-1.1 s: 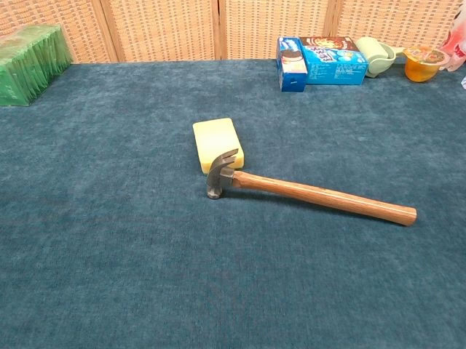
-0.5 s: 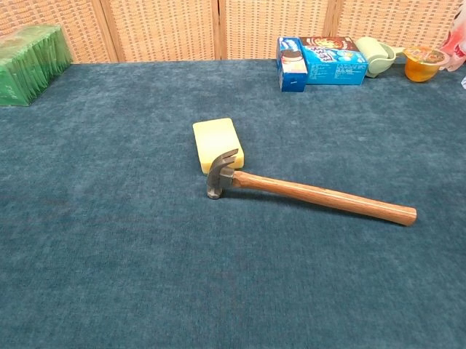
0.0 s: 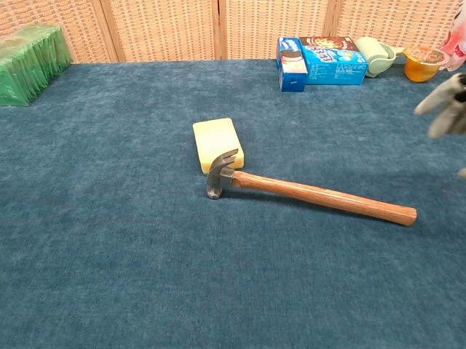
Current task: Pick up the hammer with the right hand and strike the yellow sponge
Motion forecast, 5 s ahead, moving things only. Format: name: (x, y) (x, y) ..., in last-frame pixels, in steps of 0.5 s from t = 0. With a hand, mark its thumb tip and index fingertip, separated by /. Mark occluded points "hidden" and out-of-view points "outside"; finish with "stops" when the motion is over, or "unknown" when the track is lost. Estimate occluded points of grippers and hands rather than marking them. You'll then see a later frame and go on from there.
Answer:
claw hammer with wooden handle: (304, 191) (304, 191) (304, 191) (307, 186) (312, 176) (301, 158) (290, 122) (284, 115) (284, 129) (265, 73) (267, 67)
five-fingered robot hand: (459, 173)/(417, 112) (380, 191)/(345, 142) (343, 208)/(315, 165) (323, 207)/(305, 171) (303, 193)/(300, 167) (289, 174)/(292, 153) (278, 139)/(289, 117) (270, 131)/(280, 111) (276, 145)/(282, 126) (256, 94)/(274, 83) (261, 91)/(278, 76)

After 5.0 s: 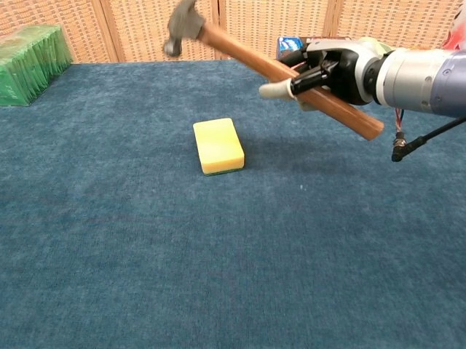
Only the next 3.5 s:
claw hammer with wooden handle: (267, 67) (297, 122) (304, 111) (345, 115) (386, 132) (394, 154) (387, 169) (387, 169)
five-fingered robot hand: (261, 91)/(278, 76) (293, 138)/(295, 119) (293, 127)/(301, 107) (330, 131)/(337, 108) (370, 147)/(377, 128) (392, 151)/(379, 122) (403, 141)/(379, 100) outside

